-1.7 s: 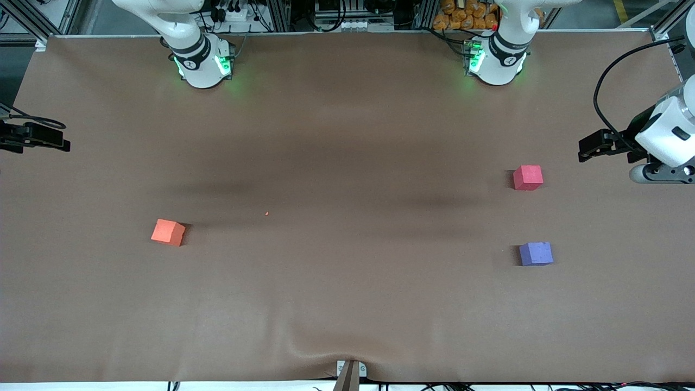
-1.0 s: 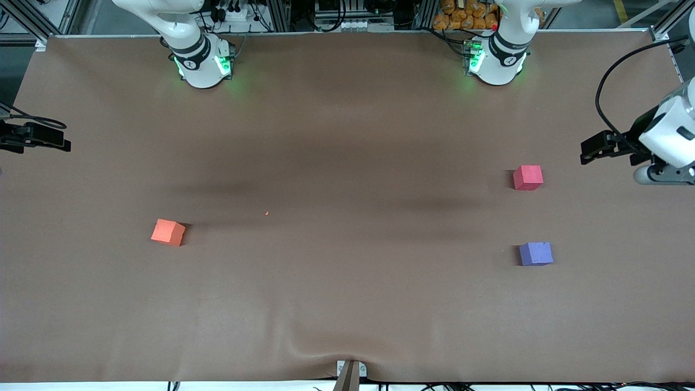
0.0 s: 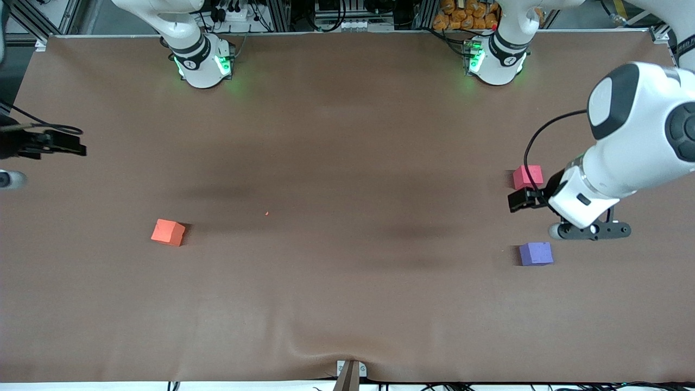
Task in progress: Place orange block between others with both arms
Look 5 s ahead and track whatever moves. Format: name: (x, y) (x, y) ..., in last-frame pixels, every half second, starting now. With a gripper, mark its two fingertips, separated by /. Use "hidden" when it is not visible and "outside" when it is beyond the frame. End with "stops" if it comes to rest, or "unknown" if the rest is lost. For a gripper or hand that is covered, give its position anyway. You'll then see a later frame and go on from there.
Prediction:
orange block: (168, 232) (168, 232) (168, 232) (168, 232) (168, 232) (168, 232) (169, 232) (170, 234) (204, 236) (255, 225) (308, 208)
robot's left gripper: (512, 210)/(551, 209) (534, 231)/(568, 226) (550, 231)/(587, 227) (543, 228)/(580, 224) stops
robot's right gripper: (45, 156)/(86, 152) (102, 194)/(137, 189) (132, 217)/(163, 213) (136, 235)/(165, 236) (141, 234)/(169, 236) (151, 235)/(178, 237) (155, 233)/(180, 235) (162, 233)/(177, 234) (190, 242)/(205, 241) (256, 222)/(272, 219) (303, 208)/(318, 206)

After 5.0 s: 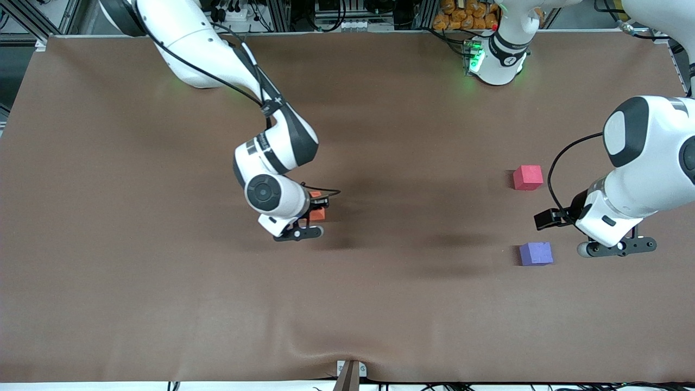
orange block: (313, 206) (321, 204) (330, 201) (333, 200) (333, 200) (333, 200) (333, 200) (333, 200) (333, 201) hidden hidden
robot's left gripper: (539, 227)/(576, 223) (532, 228)/(568, 223) (484, 228)/(520, 219) (463, 235)/(497, 226) (399, 236)/(432, 229) (336, 225)/(368, 222) (318, 207)/(348, 208) (317, 199)/(345, 201) (322, 198)/(340, 199) (344, 217)/(361, 214) (457, 247)/(474, 240)
robot's right gripper: (305, 207)/(320, 205) (324, 200)/(339, 199) (321, 199)/(346, 197) (276, 202)/(308, 200) (154, 165)/(192, 166) (64, 158)/(106, 155) (52, 174)/(94, 171) stops

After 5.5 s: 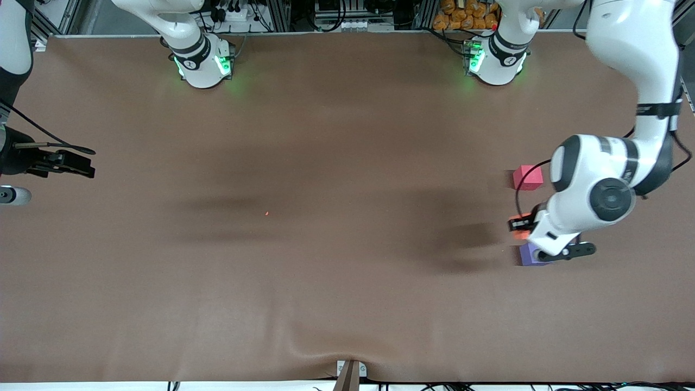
orange block: (527, 226) (539, 215) (537, 212) (535, 214) stops
robot's left gripper: (516, 227)/(534, 224) (532, 216)/(549, 215) (527, 210)/(544, 210) (524, 216)/(540, 216) (522, 217)/(538, 216) (522, 217)/(539, 216) (521, 221)/(549, 220) (544, 219)/(577, 218) (534, 190)/(571, 189) (563, 175)/(607, 172) (578, 158)/(626, 158)

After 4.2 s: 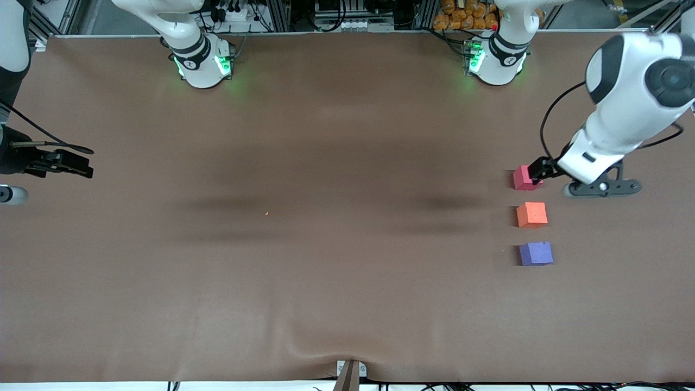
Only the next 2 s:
robot's left gripper: (536, 182)/(574, 180) (573, 170)/(619, 167) (577, 152)/(625, 152) (589, 139)/(637, 138) (580, 130)/(628, 131)
robot's right gripper: (48, 173)/(90, 173) (47, 173)/(90, 173) (47, 173)/(90, 173) (37, 152)/(81, 153) (31, 142)/(76, 142)

